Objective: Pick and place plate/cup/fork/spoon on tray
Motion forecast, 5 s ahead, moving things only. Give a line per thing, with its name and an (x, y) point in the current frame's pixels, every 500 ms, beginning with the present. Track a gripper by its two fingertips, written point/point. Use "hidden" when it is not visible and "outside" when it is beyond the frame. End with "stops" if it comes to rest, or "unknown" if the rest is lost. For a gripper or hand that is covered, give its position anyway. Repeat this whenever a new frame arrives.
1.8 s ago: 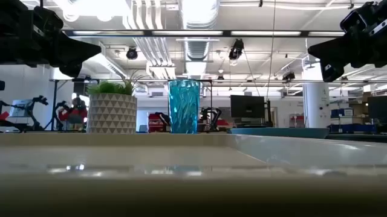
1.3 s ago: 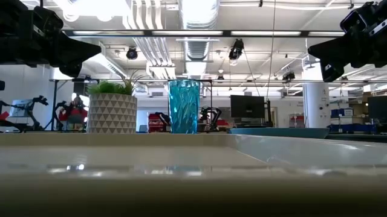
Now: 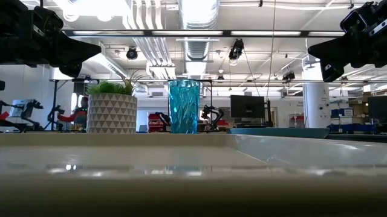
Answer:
robot's left gripper: (99, 53)/(99, 53) (99, 53)/(99, 53) (99, 53)/(99, 53) (102, 42)/(102, 42) (90, 5)/(90, 5) outside outside outside outside outside outside
robot's right gripper: (305, 84)/(305, 84) (302, 84)/(302, 84) (300, 66)/(300, 66) (301, 51)/(301, 51) (307, 34)/(307, 34) outside outside (291, 28)/(292, 34) (348, 61)/(350, 64) outside outside

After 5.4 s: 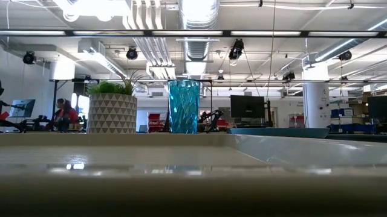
spoon with wooden handle: hidden hidden hidden hidden hidden (382, 127) (365, 83) (264, 72) (223, 119) (216, 137) (197, 146)
robot's right gripper: outside outside outside outside outside outside (377, 126)/(380, 127) (235, 91)/(238, 93) (182, 149)/(185, 151) (184, 167)/(187, 170) (161, 178)/(166, 181)

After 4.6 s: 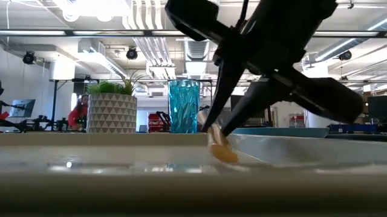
spoon with wooden handle: (216, 139) (192, 148) (199, 149) (203, 149) stops
fork with pink handle: hidden hidden hidden hidden hidden hidden hidden hidden hidden (350, 112) (233, 74)
robot's right gripper: (191, 162)/(194, 164) (167, 189)/(172, 191) (166, 180)/(181, 188) (166, 150)/(187, 161) (276, 122)/(303, 130) (374, 136)/outside outside outside outside (337, 142)/(343, 143) (204, 73)/(208, 75)

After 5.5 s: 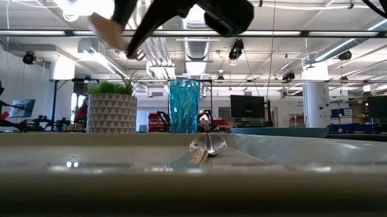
beige tray: (187, 172) (187, 172) (187, 172) (187, 172) (187, 172) (187, 172) (187, 172) (188, 172) (189, 172) (193, 172) (197, 172)
fork with pink handle: (115, 36) (121, 64) (115, 102) (97, 147) (94, 152) (97, 156) (97, 156) (100, 156) (109, 155) (223, 157) (338, 159)
robot's right gripper: (107, 74)/(111, 77) (105, 123)/(111, 126) (125, 146)/(131, 149) (96, 178)/(102, 181) (86, 172)/(111, 186) (121, 112)/(130, 117) (203, 159)/(204, 159) (229, 196)/(229, 196) outside outside outside

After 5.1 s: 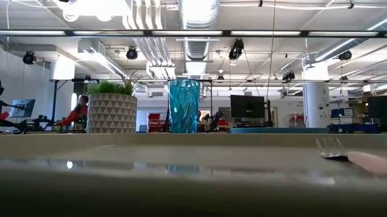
robot's left gripper: outside outside (113, 42)/(113, 42) (132, 95)/(132, 95) (142, 122)/(142, 122) (149, 136)/(149, 136) (136, 127)/(136, 127) (152, 67)/(152, 67) (155, 21)/(155, 21) (134, 3)/(134, 3) (134, 5)/(134, 5)

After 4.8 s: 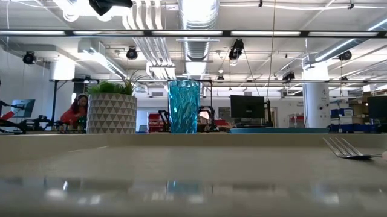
spoon with wooden handle: hidden hidden (383, 143) (379, 143) (373, 143) (370, 142) stops
fork with pink handle: (365, 154) (362, 153) (360, 152) (350, 150) (339, 148) (333, 147) stops
robot's left gripper: (133, 3)/(133, 3) (134, 4)/(134, 4) (134, 5)/(134, 5) (134, 5)/(134, 5) (131, 4)/(131, 4) outside outside outside outside outside outside
robot's right gripper: outside outside outside outside outside (235, 36)/(235, 36) (265, 60)/(266, 60) (277, 119)/(282, 118) (254, 128)/(259, 130) (260, 137)/(265, 139) (257, 139)/(261, 141)

